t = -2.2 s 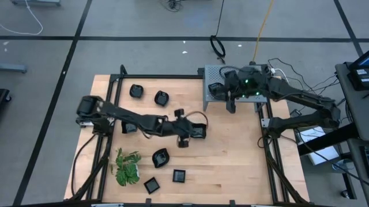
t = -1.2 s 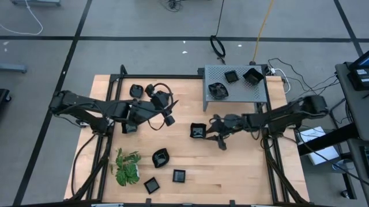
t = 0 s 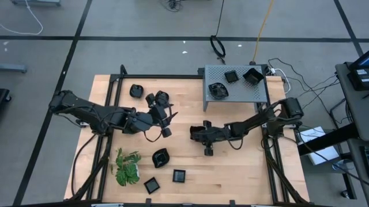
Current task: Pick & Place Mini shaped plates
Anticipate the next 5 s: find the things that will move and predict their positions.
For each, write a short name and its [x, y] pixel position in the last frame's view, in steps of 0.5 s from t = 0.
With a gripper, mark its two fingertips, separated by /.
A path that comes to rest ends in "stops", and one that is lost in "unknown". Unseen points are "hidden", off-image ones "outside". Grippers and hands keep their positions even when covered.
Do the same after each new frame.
black wavy square dish: [198, 133] [196, 136] [195, 138] [194, 139] [194, 139] [197, 131] [216, 100] hidden hidden hidden hidden
robot's left gripper: [174, 105]/[178, 112] [173, 102]/[176, 110] [173, 103]/[177, 110] [171, 105]/[174, 112] [169, 108]/[173, 115] [164, 107]/[168, 114] [161, 103]/[165, 111] [161, 94]/[165, 102] [159, 77]/[165, 83] stops
robot's right gripper: [195, 141]/[195, 140] [200, 120]/[200, 120] [201, 134]/[202, 131] [197, 152]/[196, 146] [195, 147]/[194, 145] [194, 142]/[194, 141] [210, 104]/[210, 104] [244, 77]/[244, 77] [248, 76]/[248, 76] stops

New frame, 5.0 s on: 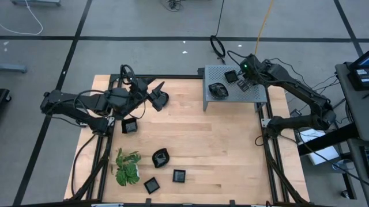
black leaf-shaped dish: [161, 98] [161, 98] [161, 98] [161, 98] [161, 98] [161, 98] hidden hidden hidden hidden [190, 123]
robot's left gripper: [158, 75]/[164, 81] [158, 76]/[164, 81] [158, 76]/[164, 81] [154, 76]/[160, 81] [156, 101]/[160, 107] [162, 106]/[161, 112] [162, 101]/[161, 107] [163, 99]/[162, 105] [165, 104]/[165, 105] [177, 114]/[177, 114] [186, 135]/[186, 135]
robot's right gripper: [250, 75]/[250, 75] [247, 76]/[251, 72] [247, 68]/[251, 64] [239, 64]/[243, 61] [229, 64]/[232, 61] [221, 69]/[224, 65] [220, 70]/[223, 67] [221, 67]/[225, 63] stops

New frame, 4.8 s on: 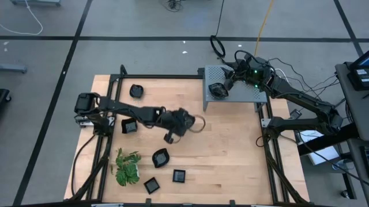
black leaf-shaped dish: [187, 121] [193, 126] [196, 126] [198, 126] [198, 126] [198, 126] [198, 126] [196, 128] [195, 126] [202, 115] [222, 92]
robot's left gripper: [186, 129]/[186, 129] [190, 136]/[190, 137] [196, 133]/[195, 133] [197, 122]/[195, 127] [177, 100]/[180, 106] [164, 76]/[169, 81] [145, 68]/[151, 74] [128, 62]/[133, 67] stops
robot's right gripper: [221, 67]/[224, 64] [219, 71]/[222, 67] [215, 82]/[217, 79] [211, 90]/[213, 86] [208, 102]/[210, 98] [207, 119]/[210, 117] [202, 129]/[205, 128] [199, 129]/[202, 128] [198, 131]/[198, 131] [207, 108]/[207, 108] [227, 86]/[227, 86]

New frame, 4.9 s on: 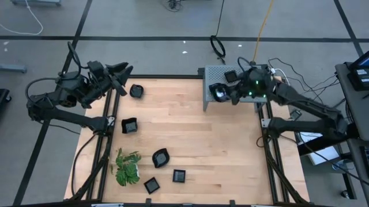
black wavy square dish: [129, 125] [129, 125] [129, 125] [129, 125] [129, 125] [129, 125] [129, 126] [137, 129] [152, 134] [156, 133] [170, 129]
robot's left gripper: [129, 62]/[133, 66] [139, 66]/[143, 70] [142, 64]/[147, 68] [140, 59]/[146, 63] [137, 100]/[141, 105] [127, 121]/[130, 126] [128, 130]/[130, 135] [144, 131]/[146, 136] [151, 135]/[150, 141] [148, 138]/[145, 143] [149, 136]/[148, 137]
robot's right gripper: [225, 89]/[225, 89] [226, 84]/[226, 84] [225, 82]/[225, 82] [223, 78]/[226, 76] [222, 69]/[225, 66] stops

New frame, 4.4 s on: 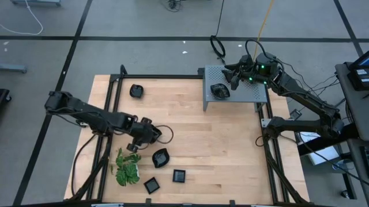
black wavy square dish: [153, 134] [167, 130] [182, 126] [197, 121] [199, 121] [202, 120] [204, 120] [204, 120] [204, 120] [204, 119] [203, 117]
robot's left gripper: [149, 137]/[146, 143] [149, 134]/[147, 138] [166, 131]/[166, 131] [192, 127]/[191, 127] [196, 126]/[196, 126] [194, 117]/[194, 121] [179, 100]/[179, 105] [163, 91]/[165, 96] [157, 91]/[159, 96] stops
robot's right gripper: [222, 70]/[224, 67] [222, 70]/[224, 67] [222, 70]/[224, 67] [222, 70]/[224, 67] [222, 73]/[224, 69] [220, 76]/[222, 72] [209, 101]/[210, 95] [206, 129]/[204, 124] [206, 130]/[204, 125] [206, 130]/[205, 127] [204, 129]/[204, 129]

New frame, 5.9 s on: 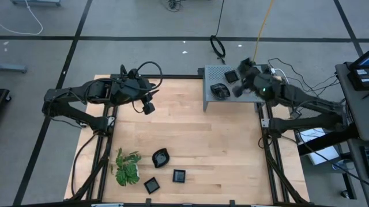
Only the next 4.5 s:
black wavy square dish: [246, 67] hidden hidden hidden [253, 75] stops
robot's left gripper: [157, 85]/[159, 90] [162, 79]/[164, 83] [162, 78]/[165, 82] [161, 77]/[164, 81] [161, 77]/[164, 81] [152, 98]/[155, 102] [153, 131]/[155, 134] [153, 144]/[155, 147] [156, 153]/[160, 158] [161, 155]/[161, 156]
robot's right gripper: [238, 73]/[238, 73] [250, 71]/[250, 71] [250, 71]/[250, 71] [250, 73]/[250, 73] [247, 71]/[251, 69] [234, 60]/[237, 57] [228, 59]/[231, 56] [227, 61]/[230, 58] [227, 61]/[230, 58] [227, 64]/[230, 61]

